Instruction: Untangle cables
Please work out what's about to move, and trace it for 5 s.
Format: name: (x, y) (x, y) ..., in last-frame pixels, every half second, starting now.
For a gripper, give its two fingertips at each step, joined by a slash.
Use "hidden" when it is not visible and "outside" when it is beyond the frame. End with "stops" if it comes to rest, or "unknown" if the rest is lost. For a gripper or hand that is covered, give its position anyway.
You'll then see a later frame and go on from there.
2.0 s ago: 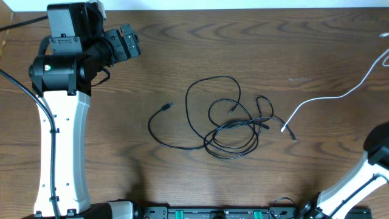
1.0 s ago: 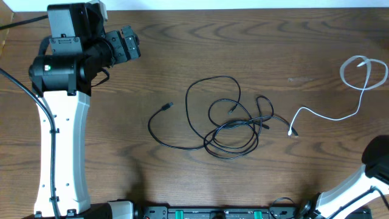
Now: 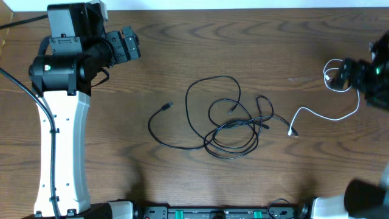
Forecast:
white cable: (334, 96) (334, 96) (334, 96) (334, 96) (334, 96) (335, 97) (339, 89) (347, 83) (344, 81) stops
robot's right gripper: (331, 86)/(366, 103) (298, 110)/(325, 125) (295, 112)/(316, 125) (298, 110)/(314, 122) (295, 113)/(306, 121) (299, 120)/(300, 121) (338, 102)/(338, 102) (376, 83)/(376, 83) (369, 69)/(372, 70) (346, 69)/(370, 79) (339, 85)/(358, 91)

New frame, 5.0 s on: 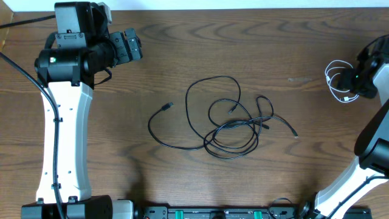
white cable: (343, 80) (343, 80) (353, 75) (357, 61) (356, 61) (356, 61) (356, 61) (356, 61) hidden hidden (356, 61)
robot's left gripper: (107, 52)/(139, 43) (107, 52)/(139, 43) (107, 52)/(139, 43) (108, 54)/(139, 45) (108, 55)/(139, 46) (102, 58)/(137, 53) (107, 74)/(144, 72) (121, 78)/(156, 75) (135, 82)/(167, 77) (172, 85)/(202, 88) (193, 97)/(220, 106)
robot's right gripper: (339, 85)/(358, 91) (329, 89)/(344, 93) (336, 75)/(345, 77) (346, 47)/(357, 52) (348, 25)/(371, 33) (352, 8)/(381, 15) outside/(388, 1) (292, 42)/(324, 45) (294, 88)/(327, 93) (290, 90)/(320, 97) (312, 88)/(342, 100)

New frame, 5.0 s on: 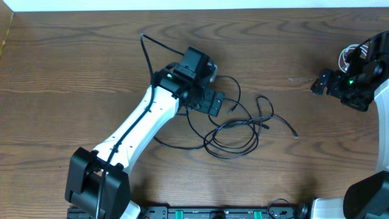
long black cable: (226, 128) (226, 128) (226, 128) (226, 128) (226, 127) (225, 126) (224, 107) (188, 98) (166, 122) (163, 128) (163, 128)
short black cable: (222, 115) (222, 115) (222, 115) (222, 115) (220, 114) (218, 113) (205, 82) (185, 55) (165, 92) (160, 102) (160, 102)
robot's left gripper: (193, 97)/(220, 106) (215, 108)/(240, 120) (212, 97)/(234, 107) (175, 96)/(197, 98) (178, 100)/(195, 102) (188, 100)/(189, 100) (175, 57)/(176, 57) (149, 0)/outside outside (154, 69)/(160, 67) (160, 85)/(167, 86)
robot's right gripper: (312, 88)/(342, 100) (312, 88)/(342, 100) (312, 87)/(342, 99) (312, 87)/(342, 99) (312, 88)/(341, 100) (308, 87)/(337, 98) (279, 77)/(306, 84) (238, 68)/(261, 63) (196, 89)/(213, 77) (225, 76)/(247, 73) (236, 83)/(259, 80)

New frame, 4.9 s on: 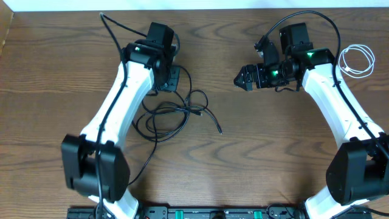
long black cable: (163, 128) (163, 128) (163, 128) (163, 128) (163, 128) (171, 102) (176, 82) (175, 78) (174, 74) (177, 72) (200, 71)
short black cable: (160, 102) (160, 102) (160, 102) (160, 102) (160, 102) (171, 76) (178, 52) (179, 42) (180, 33) (175, 31) (140, 31)
robot's left gripper: (162, 84)/(169, 85) (158, 92)/(164, 95) (158, 96)/(164, 100) (157, 99)/(166, 105) (160, 105)/(163, 107) (165, 73)/(166, 73) outside/(169, 0) outside outside outside outside
robot's right gripper: (236, 82)/(259, 80) (237, 84)/(260, 81) (237, 85)/(261, 82) (237, 85)/(260, 83) (237, 85)/(260, 83) (230, 75)/(251, 71) (218, 63)/(236, 58) (204, 67)/(219, 60) (192, 73)/(207, 59) (196, 60)/(197, 59) (240, 63)/(240, 63)

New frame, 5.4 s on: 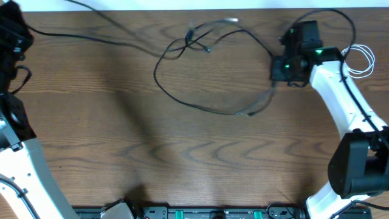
long black cable: (219, 70) (232, 71) (262, 53) (319, 40) (340, 64) (361, 88) (370, 97) stops
short black cable: (112, 32) (43, 43) (86, 55) (114, 74) (125, 75) (135, 77) (160, 88) (197, 101) (222, 108) (224, 113) (224, 112)
robot's left gripper: (11, 8)/(11, 7) (8, 10)/(9, 9) (66, 25)/(67, 24) (94, 24)/(95, 24) (106, 24)/(107, 24) (106, 26)/(107, 25) (155, 34)/(156, 34) (210, 53)/(212, 53) (195, 46)/(196, 46) (171, 45)/(173, 44) (167, 46)/(170, 45)
robot's right gripper: (277, 73)/(277, 73) (280, 73)/(280, 73) (306, 7)/(306, 7) outside outside outside (366, 16)/outside (332, 18)/(359, 22) (261, 60)/(285, 64) (266, 91)/(287, 93) (266, 100)/(280, 99)

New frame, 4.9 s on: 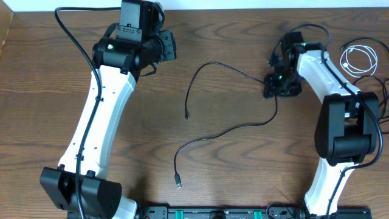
short black cable: (224, 113) (224, 112) hidden hidden hidden hidden (376, 26) (376, 26) hidden hidden hidden
robot's left gripper: (167, 46)/(170, 45) (166, 46)/(169, 45) (166, 46)/(170, 45) (166, 46)/(170, 45) (166, 45)/(170, 45) (166, 45)/(170, 45) (166, 45)/(170, 45) (145, 42)/(164, 42) (130, 53)/(164, 53) stops
robot's right gripper: (265, 97)/(279, 97) (270, 100)/(275, 99) (272, 100)/(272, 100) outside outside outside outside (322, 28)/(357, 34) (271, 55)/(308, 50) (280, 58)/(322, 55) (283, 46)/(326, 43)

